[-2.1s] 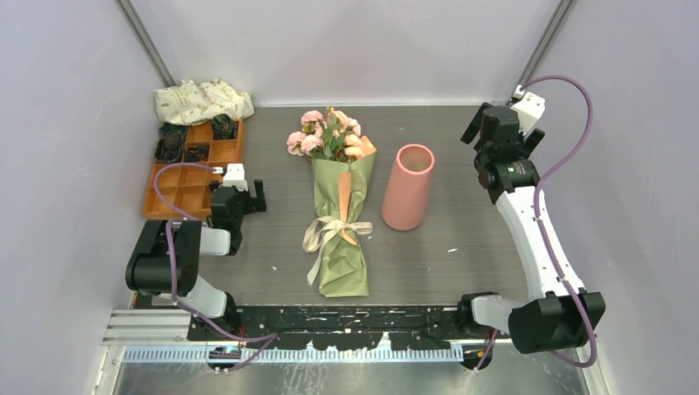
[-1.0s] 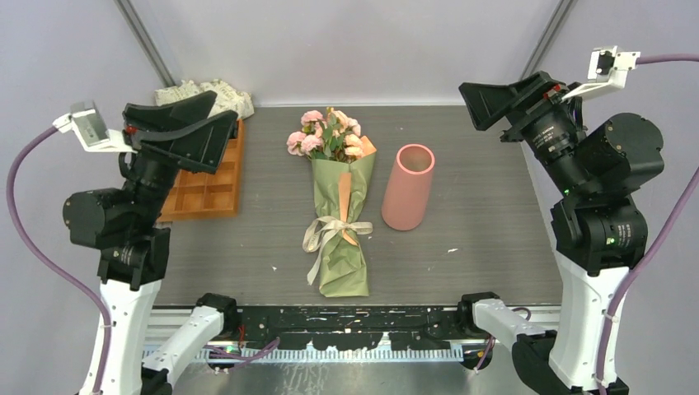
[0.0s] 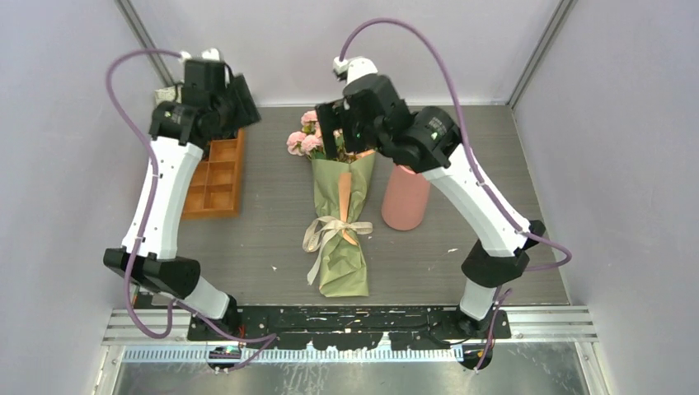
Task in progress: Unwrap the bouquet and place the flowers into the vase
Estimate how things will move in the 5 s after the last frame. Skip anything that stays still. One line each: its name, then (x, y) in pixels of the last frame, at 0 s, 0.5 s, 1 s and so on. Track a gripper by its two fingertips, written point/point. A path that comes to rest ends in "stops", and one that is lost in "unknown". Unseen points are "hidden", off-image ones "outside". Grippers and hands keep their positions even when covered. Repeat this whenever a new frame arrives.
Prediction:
robot's left gripper: (237, 122)/(259, 114) (259, 166)/(277, 158) (271, 178)/(286, 171) (258, 177)/(275, 170) (260, 179)/(277, 171) (262, 179)/(278, 172) (263, 179)/(279, 172) (264, 182)/(280, 175) (278, 185)/(293, 178) (325, 178)/(338, 175) (340, 203)/(351, 201)
robot's right gripper: (326, 142)/(363, 129) (339, 213)/(360, 203) (323, 222)/(339, 215) (320, 240)/(334, 233) (322, 244)/(335, 238) (318, 238)/(327, 234) (319, 239)/(330, 234) (323, 240)/(334, 235) (324, 231)/(325, 231) (348, 231)/(348, 231) (335, 219)/(335, 219)

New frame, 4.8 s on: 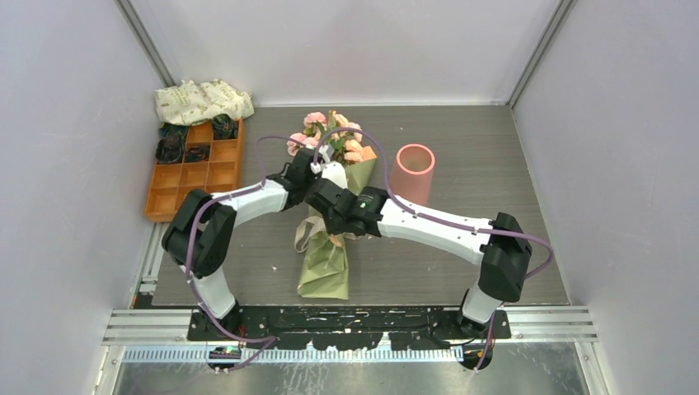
cream ribbon: (320, 230) (333, 224) (351, 213) (358, 210) (363, 205) (355, 202) (341, 203) (345, 209) (350, 210) stops
robot's left gripper: (340, 201)/(352, 199) (341, 205)/(352, 203) (347, 203)/(357, 200) (349, 201)/(359, 199) (349, 201)/(359, 198) (341, 205)/(351, 203) (308, 183)/(320, 182) (292, 211)/(306, 211) (335, 234)/(350, 240) (324, 241)/(344, 250) (332, 242)/(342, 247)
robot's right gripper: (335, 222)/(335, 221) (337, 207)/(337, 207) (358, 176)/(358, 176) (373, 155)/(374, 155) (387, 131)/(387, 131) (377, 111)/(378, 111) (373, 103)/(374, 103) (370, 92)/(385, 92) (387, 107)/(421, 108) (406, 114)/(441, 117) (402, 121)/(435, 123)

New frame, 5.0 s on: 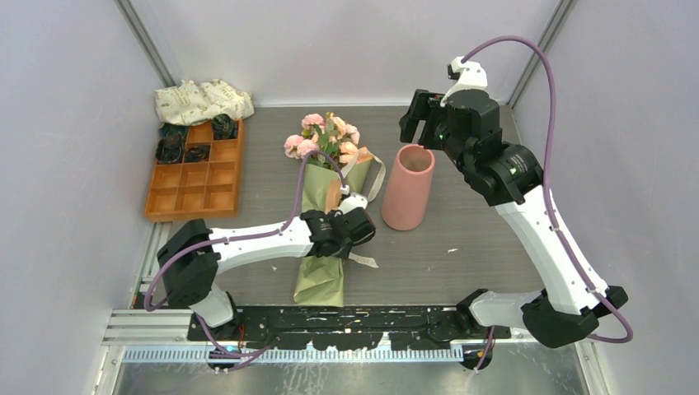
robot's left gripper: (332, 242)/(342, 247) (333, 238)/(335, 239) (329, 227)/(330, 227) (307, 196)/(316, 197) (323, 233)/(338, 235) (327, 238)/(342, 241) (326, 240)/(340, 243) (334, 239)/(335, 239) (325, 235)/(338, 237) (324, 237)/(340, 240) (334, 239)/(335, 239)
robot's right gripper: (402, 121)/(435, 123) (404, 123)/(435, 126) (405, 127)/(434, 130) (397, 132)/(427, 135) (400, 133)/(431, 136) (399, 136)/(430, 138) (399, 137)/(430, 140) (398, 140)/(428, 142) (396, 141)/(425, 143) stops

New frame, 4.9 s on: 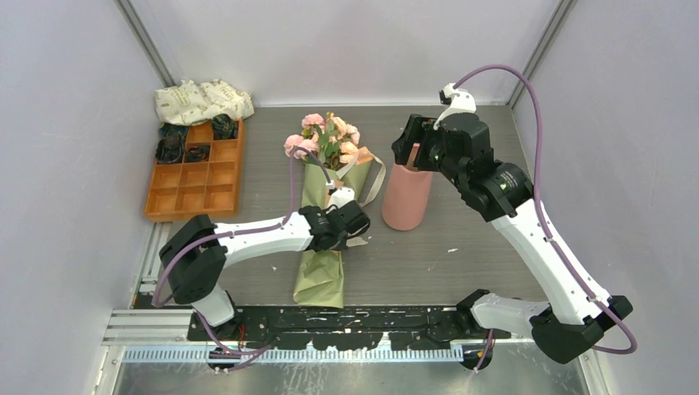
cream ribbon: (351, 210) (348, 205) (332, 212) (317, 221) (309, 228) stops
robot's left gripper: (334, 239)/(335, 240) (329, 216)/(330, 217) (261, 176)/(264, 176) (214, 192)/(221, 190) (248, 209)/(264, 206) (278, 232)/(282, 232) (302, 246)/(305, 245) (306, 237)/(315, 237) (304, 236)/(317, 237) (310, 229)/(323, 230) (317, 230)/(318, 230)
robot's right gripper: (394, 145)/(424, 148) (391, 148)/(420, 150) (374, 157)/(402, 157) (336, 196)/(362, 190) (332, 227)/(356, 221) (321, 239)/(342, 232) (329, 211)/(350, 206) (337, 206)/(358, 202) stops

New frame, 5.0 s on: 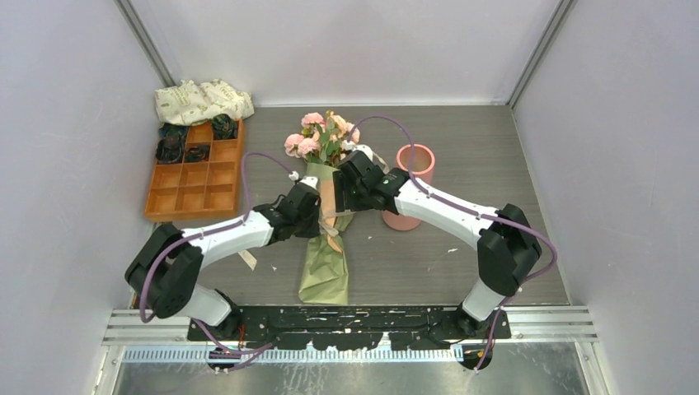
cream ribbon: (310, 227) (308, 223) (310, 226) (310, 226) (307, 226) (305, 227) (295, 222) (256, 200) (263, 219) (280, 241) (290, 241)
robot's left gripper: (316, 229)/(317, 229) (306, 218)/(307, 218) (312, 228)/(313, 228) (314, 226)/(315, 226) (304, 224)/(305, 224) (279, 219)/(280, 218) (258, 208)/(259, 207) (174, 141)/(177, 139) (100, 147)/(104, 145) (254, 196)/(259, 195) (292, 219)/(305, 216)
robot's right gripper: (337, 206)/(358, 204) (332, 230)/(354, 225) (327, 240)/(348, 236) (336, 252)/(345, 250) (346, 243)/(346, 243) (355, 240)/(355, 240) (363, 244)/(364, 244) (363, 247)/(364, 247) (361, 247)/(361, 247) (347, 237)/(367, 234) (343, 228)/(364, 224)

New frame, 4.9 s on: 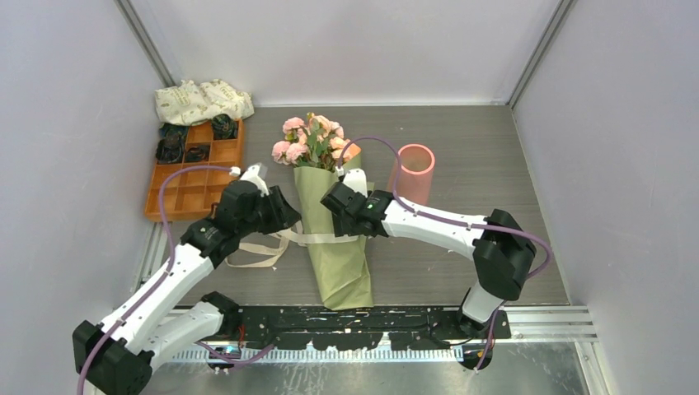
cream ribbon: (289, 241) (293, 242) (296, 243) (299, 244) (297, 242) (292, 242) (277, 252) (268, 260) stops
green and orange wrapping paper: (335, 229) (335, 229) (335, 229) (335, 229) (335, 229) (332, 230) (325, 231) (319, 231) (312, 232) stops
robot's left gripper: (288, 218)/(300, 215) (317, 239)/(331, 239) (311, 234)/(318, 234) (297, 233)/(298, 233) (262, 226)/(264, 226) (252, 228)/(254, 227) (227, 222)/(230, 222) (210, 226)/(213, 225) (229, 217)/(232, 217) (258, 232)/(276, 229) (271, 235)/(288, 232)
robot's right gripper: (343, 228)/(364, 224) (355, 212)/(378, 210) (365, 220)/(388, 219) (365, 220)/(388, 219) (348, 231)/(372, 229) (343, 233)/(343, 233) (268, 231)/(273, 229) (257, 241)/(280, 231) (278, 204)/(306, 195) (312, 233)/(339, 224) (329, 234)/(356, 227)

